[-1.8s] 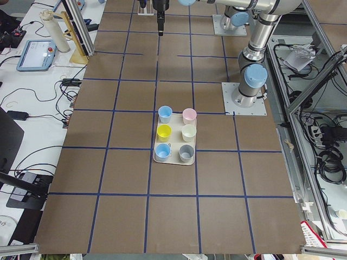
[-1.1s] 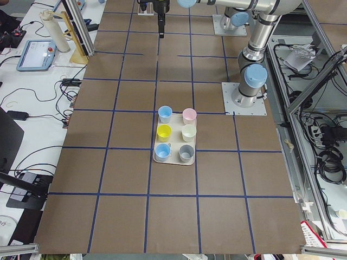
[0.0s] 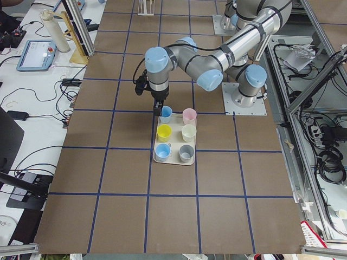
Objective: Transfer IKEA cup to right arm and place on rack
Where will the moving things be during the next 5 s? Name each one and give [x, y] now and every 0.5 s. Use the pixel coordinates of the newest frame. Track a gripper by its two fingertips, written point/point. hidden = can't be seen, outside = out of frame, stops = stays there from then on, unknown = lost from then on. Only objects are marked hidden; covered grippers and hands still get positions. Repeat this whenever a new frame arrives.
robot's left gripper: [160, 115]/[164, 100] [172, 147]/[177, 130] [179, 165]/[184, 149] [180, 168]/[186, 152] [182, 168]/[187, 153] [187, 164]/[190, 154] [189, 158]/[190, 158] [187, 156]/[188, 156] [186, 140]/[186, 140] [181, 106]/[181, 105] [169, 61]/[169, 61]

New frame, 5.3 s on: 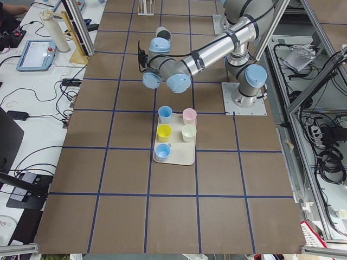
grey plastic cup: [164, 35] [166, 20] [166, 12] [165, 4] hidden hidden hidden hidden hidden hidden hidden
robot's left gripper: [166, 43]/[165, 43] [168, 25]/[168, 25] [167, 15]/[167, 15] [167, 9]/[167, 8] [167, 5]/[167, 5] [167, 5]/[167, 4] [168, 5]/[167, 4] [168, 5]/[167, 4] [168, 7]/[166, 2] [166, 14]/[163, 2] [163, 30]/[158, 17]
robot's right gripper: outside outside outside outside/[173, 1] [158, 2]/[171, 4] [157, 1]/[170, 4] outside/[169, 2] outside/[168, 2] outside/[167, 1] outside outside

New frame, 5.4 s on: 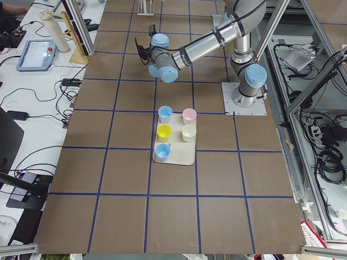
robot's left gripper: [159, 38]/[153, 26] [155, 43]/[148, 30] [157, 46]/[151, 32] [154, 48]/[151, 34] [154, 40]/[154, 29] [157, 36]/[157, 26] [161, 37]/[161, 27] [161, 37]/[161, 27] [159, 43]/[159, 32] stops

